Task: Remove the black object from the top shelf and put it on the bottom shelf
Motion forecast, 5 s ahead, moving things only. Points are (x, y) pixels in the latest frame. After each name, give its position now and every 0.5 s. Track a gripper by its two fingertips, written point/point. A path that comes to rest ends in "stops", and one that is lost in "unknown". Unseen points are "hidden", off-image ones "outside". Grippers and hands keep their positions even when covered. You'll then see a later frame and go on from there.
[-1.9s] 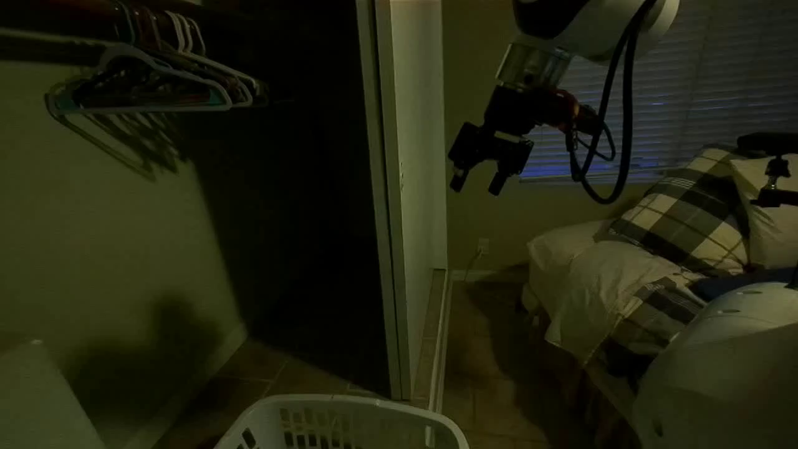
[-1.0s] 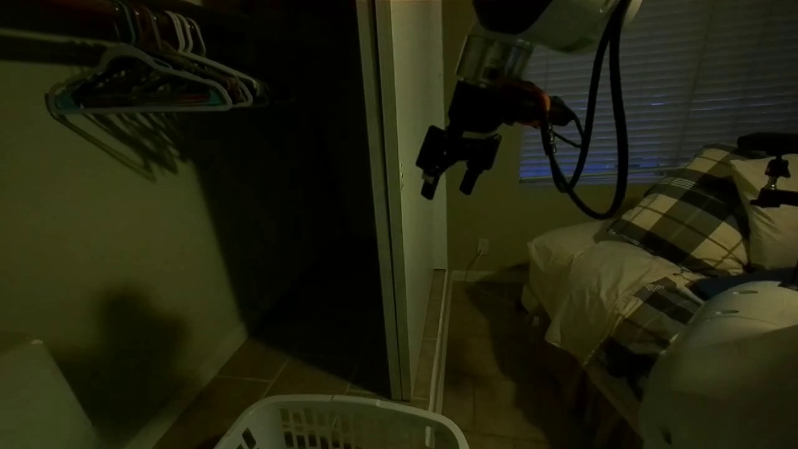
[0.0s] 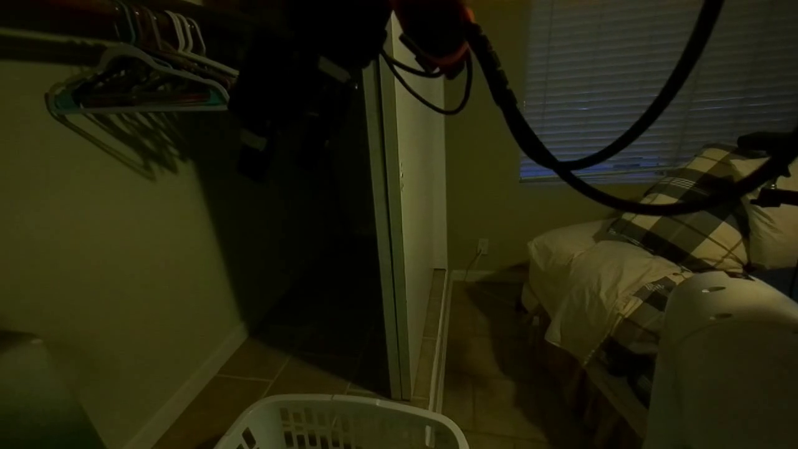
gripper: (304, 168)/(254, 176) (304, 169)/(254, 177) (279, 160)/(225, 168) (101, 95)/outside outside outside outside outside outside outside outside

